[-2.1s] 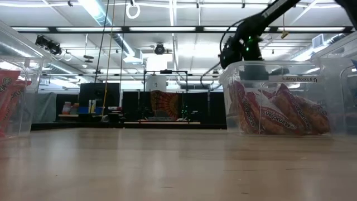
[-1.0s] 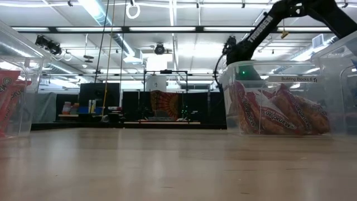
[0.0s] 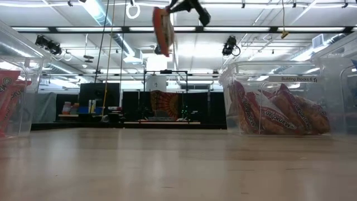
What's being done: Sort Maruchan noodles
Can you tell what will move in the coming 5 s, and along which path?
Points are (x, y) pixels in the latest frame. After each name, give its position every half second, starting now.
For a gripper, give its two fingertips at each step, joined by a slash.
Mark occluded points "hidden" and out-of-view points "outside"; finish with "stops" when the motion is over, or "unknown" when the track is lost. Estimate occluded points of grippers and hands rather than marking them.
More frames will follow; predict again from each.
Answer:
orange Maruchan noodle packet: (163, 31) (155, 35) (151, 35) (153, 38) (138, 6) hidden hidden hidden hidden hidden hidden
clear plastic bin with red packets: (18, 82) (18, 82) (18, 82) (18, 82) (18, 82) (18, 82) (18, 82) (18, 82) (13, 81) (11, 80) (9, 80)
robot's left gripper: outside (137, 13)/(147, 7) (141, 25)/(151, 22) (147, 24)/(149, 24) outside outside outside outside outside outside outside
robot's right gripper: (167, 13)/(167, 13) (156, 16)/(156, 16) (153, 15)/(153, 15) (152, 17)/(153, 19) outside outside outside outside outside outside outside

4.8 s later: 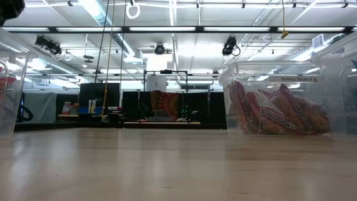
robot's left gripper: outside outside outside outside outside outside outside (87, 3)/(87, 2) outside (85, 11)/(84, 10) (89, 28)/(88, 28)
robot's right gripper: outside outside outside outside outside (218, 4)/(218, 7) outside outside outside (293, 8)/(290, 11) (291, 16)/(289, 18)

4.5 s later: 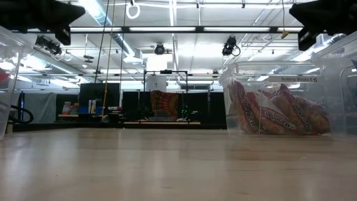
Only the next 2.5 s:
robot's left gripper: (85, 11)/(84, 10) (89, 28)/(88, 28) (89, 40)/(88, 40) (90, 53)/(89, 53) (90, 51)/(90, 50) (90, 50)/(90, 50)
robot's right gripper: (293, 8)/(290, 11) (291, 16)/(289, 18) (277, 38)/(275, 39) (271, 64)/(270, 65) stops

